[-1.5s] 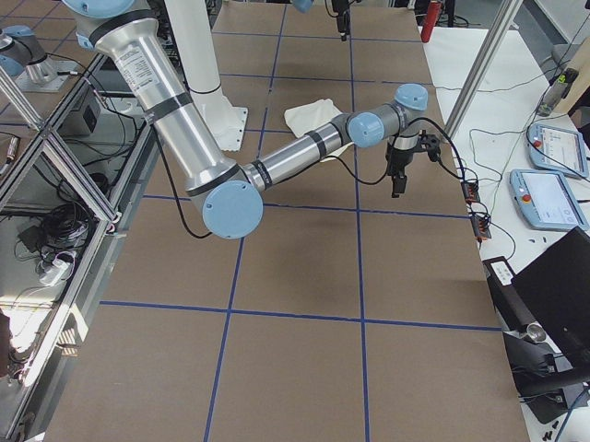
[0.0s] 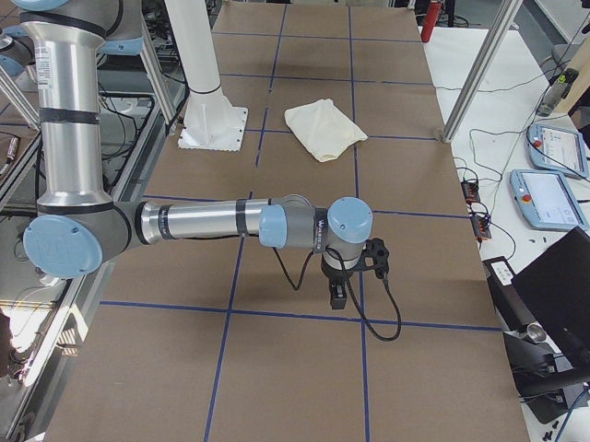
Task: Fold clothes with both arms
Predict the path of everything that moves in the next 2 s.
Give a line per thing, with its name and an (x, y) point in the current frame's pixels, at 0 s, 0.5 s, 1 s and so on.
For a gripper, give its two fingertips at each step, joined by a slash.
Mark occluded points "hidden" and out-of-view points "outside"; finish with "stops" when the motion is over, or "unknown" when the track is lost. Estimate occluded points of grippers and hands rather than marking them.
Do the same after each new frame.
robot's left gripper: outside/(335, 2) outside outside stops
robot's right gripper: (331, 270)/(335, 302) (324, 273)/(325, 305) stops

